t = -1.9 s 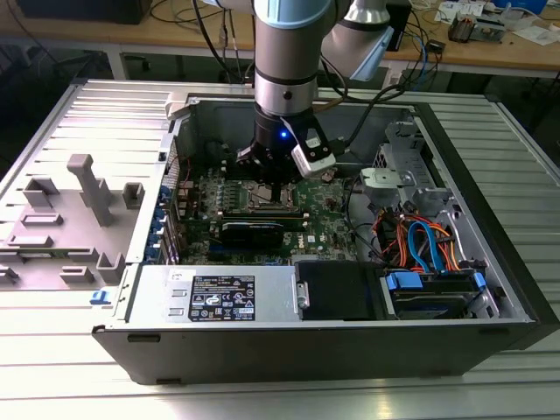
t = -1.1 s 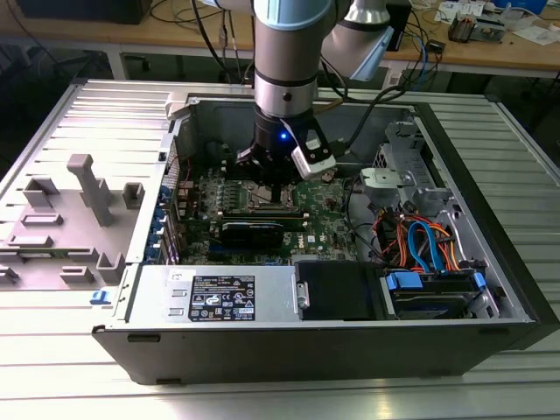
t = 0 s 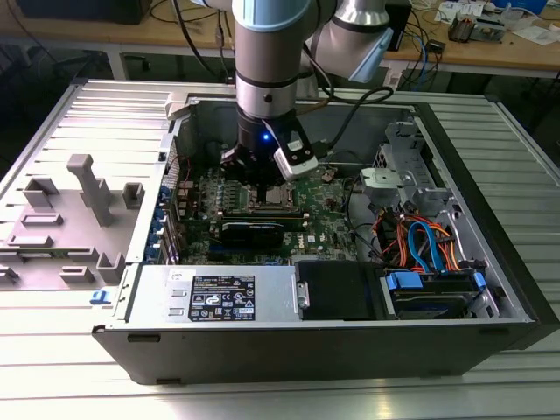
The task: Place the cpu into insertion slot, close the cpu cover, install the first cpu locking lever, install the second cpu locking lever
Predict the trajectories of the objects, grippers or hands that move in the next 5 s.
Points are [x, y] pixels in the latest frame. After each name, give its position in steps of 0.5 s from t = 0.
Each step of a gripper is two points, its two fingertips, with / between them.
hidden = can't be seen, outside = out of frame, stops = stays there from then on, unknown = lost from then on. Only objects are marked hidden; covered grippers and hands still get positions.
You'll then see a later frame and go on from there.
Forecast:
gripper: [262, 198]/[261, 198] [260, 199]/[260, 199] [259, 200]/[259, 200] [260, 198]/[259, 198] [259, 198]/[259, 198] [257, 199]/[256, 199] [255, 201]/[255, 201] [254, 203]/[254, 203] stops

